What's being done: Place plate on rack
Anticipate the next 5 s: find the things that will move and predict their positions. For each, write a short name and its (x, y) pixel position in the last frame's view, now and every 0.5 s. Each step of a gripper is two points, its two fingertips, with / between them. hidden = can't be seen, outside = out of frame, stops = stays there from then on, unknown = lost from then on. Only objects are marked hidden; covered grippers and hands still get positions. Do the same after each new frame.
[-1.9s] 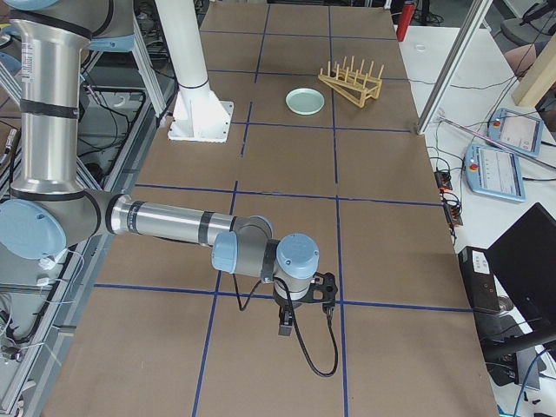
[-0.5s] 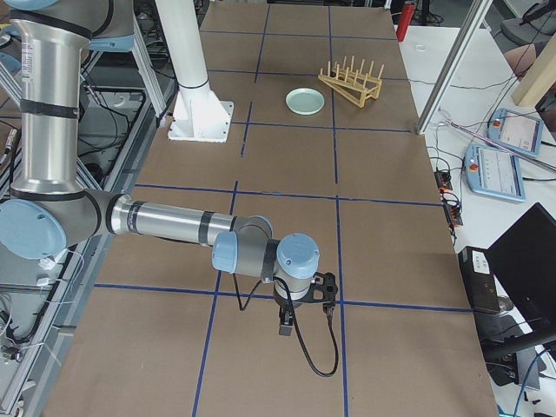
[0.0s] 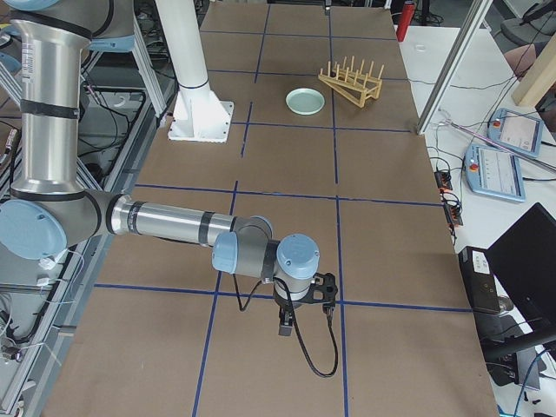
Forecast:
pale green plate: (305, 101) (305, 101) (305, 101) (305, 101) (305, 101) (305, 101) (308, 99) (319, 90) (330, 81) (349, 62) (369, 45)
robot's left gripper: (324, 14)/(325, 20) (318, 48)/(323, 56) (310, 86)/(311, 98) (306, 105)/(306, 116) (306, 109)/(305, 118) (304, 113)/(303, 120) (302, 116)/(302, 119) (309, 111)/(309, 111) (335, 84)/(336, 84) (355, 51)/(355, 50) (377, 32)/(377, 31)

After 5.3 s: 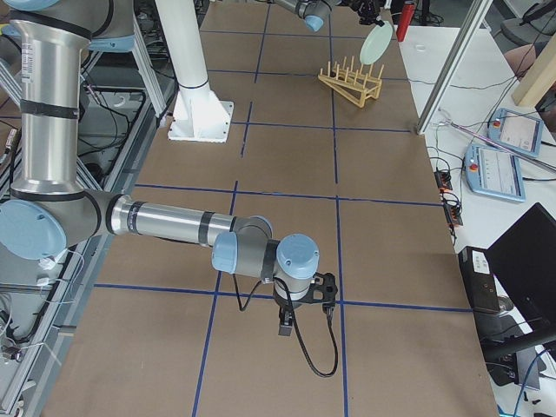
pale green plate: (376, 43) (375, 48) (374, 54) (371, 60) (368, 66) stops
robot's left gripper: (381, 31)/(381, 31) (381, 37)/(381, 36) (380, 44)/(380, 44) (375, 54)/(376, 53) (373, 59)/(373, 59) (371, 62)/(373, 59) (370, 54)/(378, 46) (361, 27)/(366, 27) outside/(342, 2) outside outside

